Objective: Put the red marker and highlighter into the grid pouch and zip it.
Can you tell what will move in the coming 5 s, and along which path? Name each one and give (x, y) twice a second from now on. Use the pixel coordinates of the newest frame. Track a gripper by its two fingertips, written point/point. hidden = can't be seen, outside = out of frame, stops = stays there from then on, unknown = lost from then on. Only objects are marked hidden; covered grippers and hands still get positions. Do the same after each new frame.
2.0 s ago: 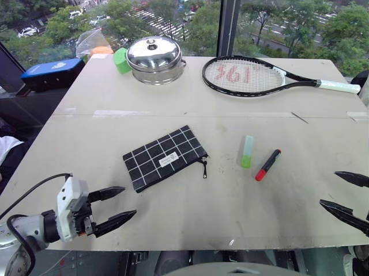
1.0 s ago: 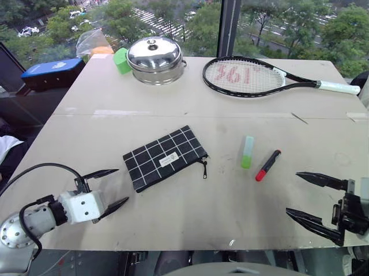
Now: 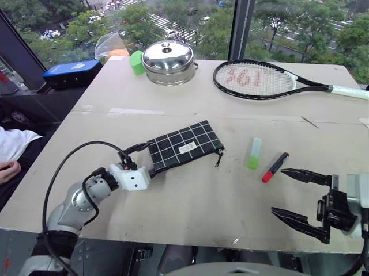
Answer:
black grid pouch: (185, 146) (190, 144) (194, 141) (195, 141) (210, 137) (218, 133) (221, 136) (224, 139) (227, 141) (234, 137) (238, 136)
left gripper: (153, 142)/(166, 168) (165, 137)/(175, 163) (176, 137)/(182, 158) (183, 152)/(187, 158) (193, 138)/(194, 142) (196, 134)/(197, 138) (200, 136)/(200, 139) (203, 137)/(204, 141) (207, 139)/(208, 143) (212, 139)/(213, 143) (219, 138)/(220, 142)
right gripper: (280, 170)/(271, 209) (278, 170)/(267, 208) (276, 171)/(264, 209) (277, 155)/(257, 182) (266, 143)/(245, 156) (263, 151)/(242, 161) (255, 145)/(239, 152) (243, 145)/(235, 150) (231, 145)/(228, 148) (208, 144)/(206, 147) (214, 147)/(209, 153)

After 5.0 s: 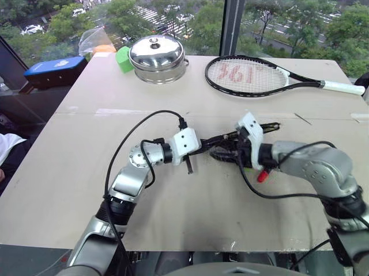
black grid pouch: (238, 136) (238, 132) (236, 132) (229, 130) (222, 127) (217, 125) (214, 122) (220, 125) (225, 128) stops
green highlighter: (248, 152) (248, 152) (248, 152) (248, 152) (248, 152) (247, 152) (246, 151) (248, 127) hidden hidden hidden
red-capped marker: (269, 166) (269, 166) (269, 166) (269, 166) (269, 166) (269, 166) (269, 166) (285, 177) (292, 182) (287, 179) (290, 178)
left gripper: (219, 138)/(220, 142) (215, 135)/(217, 139) (216, 135)/(217, 139) (212, 133)/(214, 138) (208, 131)/(210, 136) (203, 127)/(205, 131) (200, 124)/(202, 128) (205, 128)/(207, 133) (212, 133)/(213, 137) stops
right gripper: (214, 147)/(209, 153) (247, 134)/(242, 137) (230, 131)/(226, 138) (233, 124)/(227, 139) (237, 118)/(227, 140) (249, 124)/(236, 142) (249, 152)/(243, 156) (255, 126)/(253, 133) (220, 127)/(219, 134) (282, 131)/(264, 150) (293, 173)/(278, 177)

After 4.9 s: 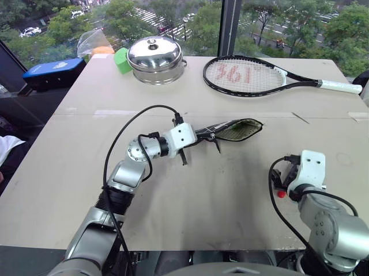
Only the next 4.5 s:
black grid pouch: (226, 131) (225, 132) (231, 133) (235, 131) (236, 132) (237, 133) (237, 133) stops
red-capped marker: (289, 180) (295, 168) (253, 136) (240, 127) hidden hidden hidden hidden hidden hidden
left gripper: (210, 131)/(212, 136) (209, 133)/(211, 137) (215, 134)/(217, 138) (218, 133)/(220, 137) (220, 132)/(221, 136) (220, 133)/(221, 137) (220, 133)/(221, 137) (219, 133)/(220, 137) (222, 134)/(223, 138) (222, 135)/(223, 139)
right gripper: (292, 174)/(275, 178) (298, 167)/(291, 172) (253, 131)/(251, 140) (247, 116)/(239, 137) (225, 156)/(213, 170) (227, 141)/(214, 152) (226, 138)/(213, 148) (219, 137)/(214, 141) (257, 140)/(255, 142) (274, 143)/(272, 146)

